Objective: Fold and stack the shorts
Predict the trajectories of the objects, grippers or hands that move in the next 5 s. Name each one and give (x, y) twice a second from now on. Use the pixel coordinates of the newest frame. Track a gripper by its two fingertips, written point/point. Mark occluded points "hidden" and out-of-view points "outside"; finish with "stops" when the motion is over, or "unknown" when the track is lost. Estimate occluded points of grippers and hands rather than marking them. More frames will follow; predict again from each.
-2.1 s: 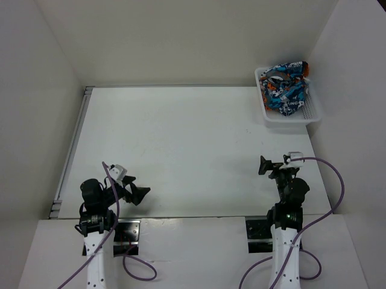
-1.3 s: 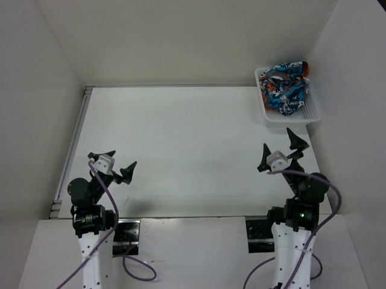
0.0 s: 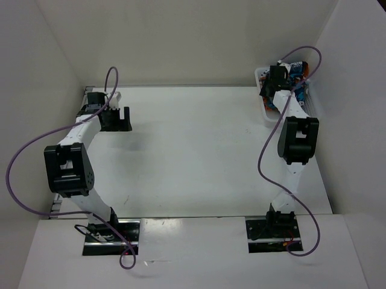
patterned teal and orange shorts: (284, 88) (284, 88) (283, 89) (284, 88) (285, 88) (268, 112) (221, 122) (188, 119) (182, 121) stops
robot's left gripper: (114, 129)/(131, 129) (118, 127)/(135, 128) (121, 124)/(138, 125) (124, 104)/(142, 106) (125, 99)/(144, 105) (108, 106)/(130, 111) (112, 111)/(132, 115) (110, 109)/(130, 112) (129, 119)/(148, 124) (128, 130)/(145, 133) (108, 126)/(125, 124)
robot's right gripper: (265, 93)/(272, 96) (267, 94)/(280, 99) (276, 95)/(276, 95) (295, 60)/(295, 60) (324, 13)/(324, 13) outside (202, 48)/(205, 47) (175, 69)/(195, 64) (211, 131)/(228, 123) (193, 156)/(201, 142) (189, 152)/(193, 144)

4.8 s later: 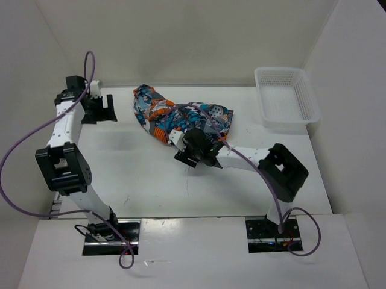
patterned teal and orange shorts: (181, 122) (181, 122) (177, 128) (179, 128) (146, 115) (156, 124) (166, 130) (166, 130) (166, 130) (163, 127) (153, 121)
robot's left gripper: (99, 123)/(118, 120) (122, 117)/(139, 117) (137, 121)/(151, 122) (141, 124)/(141, 124) (75, 66)/(75, 66) (114, 68)/(114, 68) (138, 84)/(154, 86) (117, 152)/(135, 150) (118, 161)/(135, 158) (135, 164)/(136, 164) (114, 115)/(114, 115)
robot's right gripper: (188, 158)/(195, 144) (190, 149)/(190, 149) (177, 136)/(177, 136) (182, 115)/(182, 115) (191, 112)/(191, 112) (211, 108)/(212, 108) (219, 101)/(226, 99) (195, 130)/(204, 126) (195, 135)/(203, 130) (196, 138)/(196, 138) (195, 113)/(195, 113)

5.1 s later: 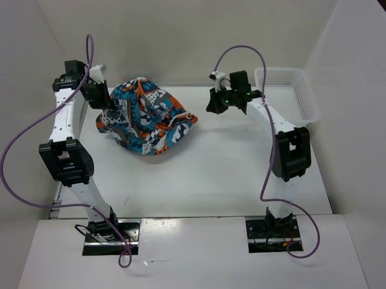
patterned teal and orange shorts: (145, 116) (165, 121) (164, 127) (164, 128) (162, 129) (161, 128) (156, 104) (153, 98) (158, 128) (166, 143) (173, 142)
robot's left gripper: (114, 108)/(114, 108) (130, 125)/(130, 125) (132, 146)/(133, 146) (123, 153)/(132, 151) (114, 167)/(128, 162) (115, 171)/(122, 169) (107, 124)/(107, 124) (60, 75)/(60, 75) (65, 72)/(65, 72) (120, 96)/(120, 96) (125, 91)/(135, 92)
robot's right gripper: (206, 110)/(206, 110) (229, 124)/(244, 120) (190, 130)/(197, 124) (194, 141)/(203, 133) (197, 149)/(201, 145) (195, 145)/(196, 144) (186, 97)/(186, 97) (211, 49)/(211, 49) (225, 84)/(225, 84) (215, 92)/(215, 92) (214, 94)/(218, 94)

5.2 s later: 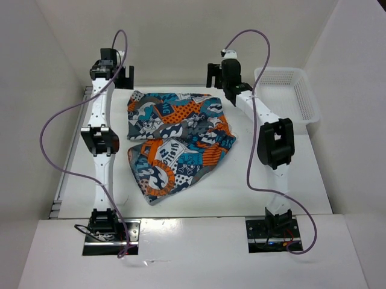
patterned teal and orange shorts: (176, 141) (176, 141) (176, 141) (176, 141) (174, 139) (178, 136) (181, 135) (182, 135) (182, 135) (185, 134) (185, 139)
robot's left gripper: (114, 86)/(132, 87) (127, 134)/(141, 136) (127, 142)/(142, 145) (128, 151)/(141, 153) (131, 148)/(131, 148) (121, 129)/(129, 129) (128, 148)/(140, 150) (138, 172)/(151, 179) (142, 182)/(152, 190) (143, 178)/(143, 178) (132, 187)/(132, 187)
robot's right gripper: (208, 80)/(225, 80) (226, 115)/(231, 114) (234, 135)/(244, 135) (227, 142)/(237, 144) (233, 143)/(233, 143) (238, 151)/(238, 151) (237, 152)/(237, 152) (239, 151)/(239, 151) (240, 150)/(240, 150) (240, 152)/(240, 152) (233, 167)/(233, 167)

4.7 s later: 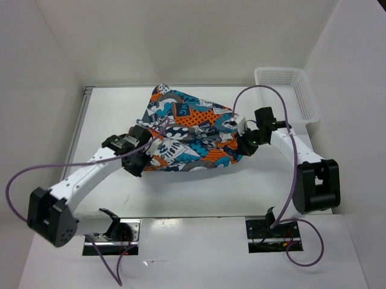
patterned teal and orange shorts: (186, 133) (184, 144) (182, 155) (180, 160) (180, 160) (180, 160) (180, 160) (179, 159) (177, 159) (175, 160) (172, 164)
robot's left gripper: (138, 175)/(138, 175) (131, 190)/(133, 192) (143, 142)/(154, 148) (159, 91)/(171, 94) (161, 95)/(175, 99) (166, 102)/(169, 102) (165, 99)/(165, 99) (149, 72)/(149, 72) (143, 136)/(143, 136) (133, 161)/(133, 161) (125, 182)/(136, 185)
robot's right gripper: (237, 154)/(237, 154) (238, 184)/(239, 170) (218, 145)/(227, 131) (215, 122)/(227, 118) (226, 122)/(239, 119) (227, 130)/(235, 128) (230, 127)/(230, 127) (226, 114)/(226, 114) (225, 129)/(225, 129) (227, 149)/(227, 149) (226, 184)/(222, 167)

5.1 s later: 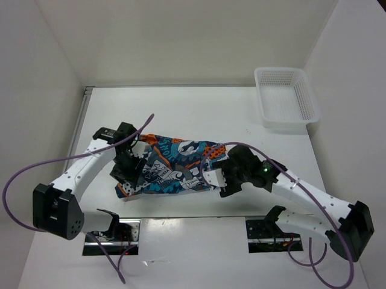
patterned teal and orange shorts: (172, 165) (172, 165) (172, 165) (172, 165) (171, 164) (157, 154) (157, 154) (154, 153) (149, 151) (150, 149) (151, 145)
robot's left gripper: (124, 183)/(135, 187) (126, 147)/(131, 148) (135, 151)/(143, 151) (137, 148)/(141, 149) (138, 142)/(138, 142) (126, 125)/(126, 125) (127, 129)/(127, 129) (127, 127)/(127, 127) (111, 119)/(111, 119) (110, 119)/(110, 119) (114, 122)/(116, 122)
robot's right gripper: (224, 185)/(220, 168) (218, 162)/(223, 152) (229, 151)/(237, 148) (224, 152)/(236, 150) (222, 156)/(229, 155) (225, 157)/(225, 157) (207, 152)/(212, 151) (202, 162)/(207, 160) (205, 161)/(205, 161) (205, 160)/(205, 160) (199, 158)/(208, 154)

